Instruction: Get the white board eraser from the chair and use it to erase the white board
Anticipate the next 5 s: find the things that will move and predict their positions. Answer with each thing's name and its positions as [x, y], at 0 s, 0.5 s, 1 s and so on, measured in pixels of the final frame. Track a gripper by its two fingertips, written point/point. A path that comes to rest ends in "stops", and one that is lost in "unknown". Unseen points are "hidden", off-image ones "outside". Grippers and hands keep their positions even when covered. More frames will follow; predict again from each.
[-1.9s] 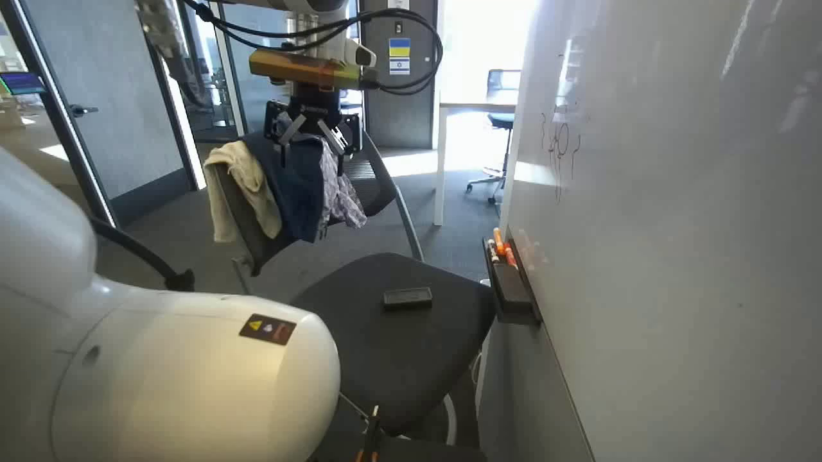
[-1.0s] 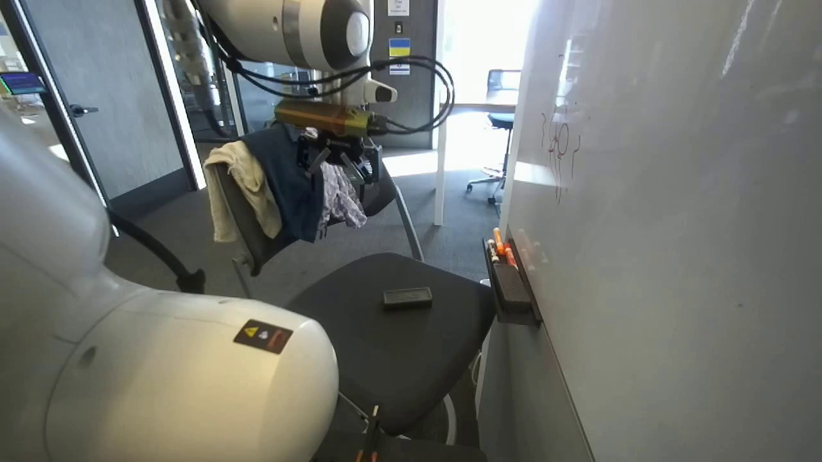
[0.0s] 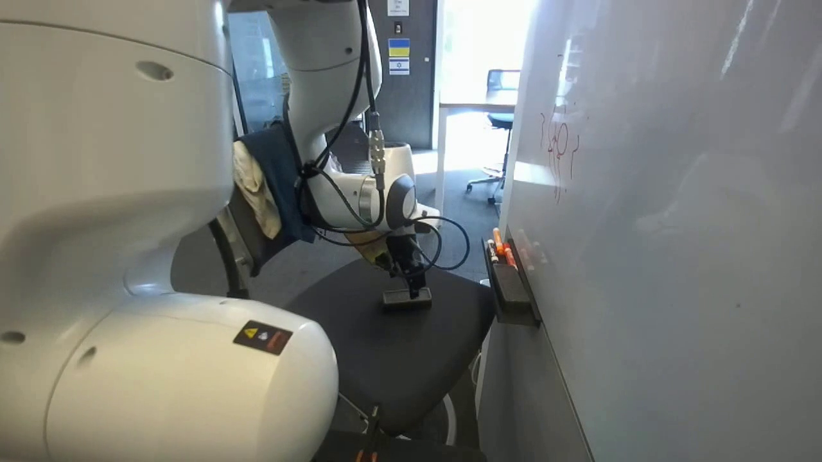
dark whiteboard eraser: [407, 298] [407, 298] [407, 298] [407, 298] [407, 298] [408, 299] [397, 284] [398, 239] [410, 180] [429, 134] [468, 125]
gripper: [415, 297]/[395, 278] [409, 298]/[396, 279] [411, 301]/[400, 283] [409, 304]/[399, 285] [409, 307]/[398, 289] [406, 314]/[398, 301] [398, 303]/[389, 294] [397, 251]/[384, 249] [416, 182]/[402, 191] [437, 131]/[426, 148] [479, 126]/[467, 146]

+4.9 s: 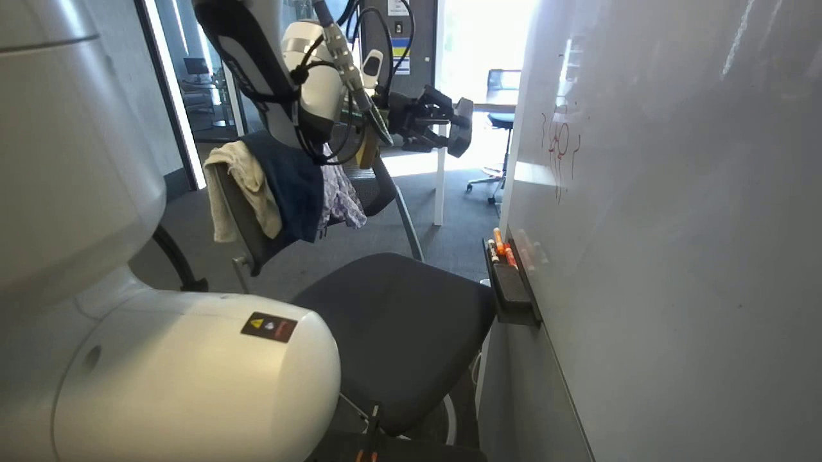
dark whiteboard eraser: [460, 127] [490, 121] [524, 123] [526, 121] [528, 120] [531, 118] [539, 124] [545, 123] [552, 107] [556, 98] [555, 107]
gripper: [469, 124]/[458, 144] [500, 115]/[488, 136] [532, 117]/[518, 139] [527, 124]/[515, 146] [534, 115]/[525, 137] [536, 112]/[530, 134] [545, 126]/[538, 146] [550, 123]/[542, 142] [559, 103]/[550, 122] [565, 97]/[555, 116] [564, 110]/[554, 128]

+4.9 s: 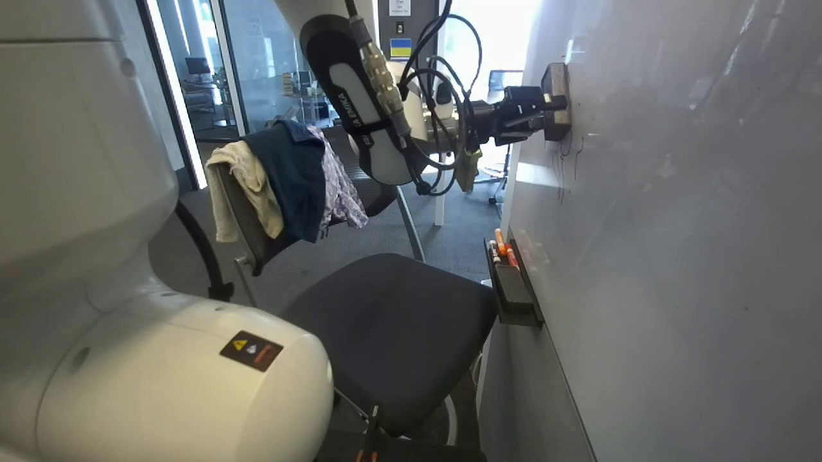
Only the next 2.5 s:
dark whiteboard eraser: [556, 101] [553, 122] [549, 142] [546, 162] [545, 170] [546, 169]
gripper: [565, 103]/[555, 121] [560, 126]/[553, 144] [555, 138]/[550, 156] [550, 165]/[545, 182] [549, 173]/[544, 188] [552, 173]/[545, 184]

